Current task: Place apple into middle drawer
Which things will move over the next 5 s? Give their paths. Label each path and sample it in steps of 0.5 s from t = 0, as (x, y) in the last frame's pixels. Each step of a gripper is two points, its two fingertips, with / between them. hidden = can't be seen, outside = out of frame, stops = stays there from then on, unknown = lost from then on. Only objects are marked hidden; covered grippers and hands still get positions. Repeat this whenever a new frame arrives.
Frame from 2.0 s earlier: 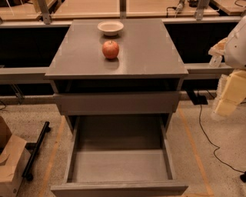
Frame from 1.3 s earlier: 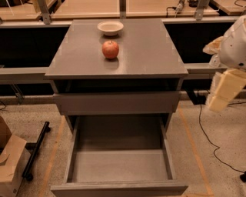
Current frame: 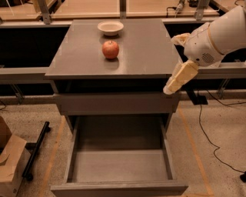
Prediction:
red apple: (111, 50) (111, 50) (111, 50) (111, 50) (111, 50) (111, 50) (111, 50) (109, 50) (113, 51) (122, 52) (137, 62)
robot gripper: (166, 91)/(172, 40) (154, 78)/(166, 32) (150, 73)/(163, 29) (139, 69)/(153, 28) (127, 65)/(141, 28) (115, 61)/(130, 28) (105, 59)/(120, 30) (99, 57)/(110, 35) (102, 56)/(110, 39) (111, 56)/(118, 41) (124, 65)/(131, 49)

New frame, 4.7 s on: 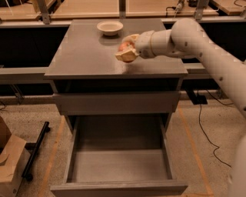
red apple: (128, 52) (141, 66) (145, 72) (137, 84) (132, 97) (129, 111) (126, 121) (123, 130) (120, 139) (117, 148) (114, 154)
robot gripper: (116, 55)/(123, 40) (128, 70)/(136, 53) (131, 75)/(139, 58) (125, 88)/(131, 71) (122, 102)/(127, 86) (119, 116)/(124, 101) (117, 126)/(121, 111) (114, 136)/(117, 121) (111, 146)/(114, 131) (109, 155)/(111, 140) (107, 161)/(109, 146)

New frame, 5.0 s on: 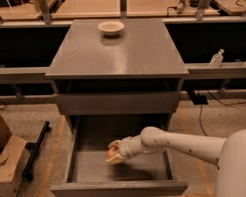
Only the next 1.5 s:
red apple: (114, 154) (114, 158) stops
robot gripper: (107, 161)/(109, 146) (106, 164)/(110, 150) stops

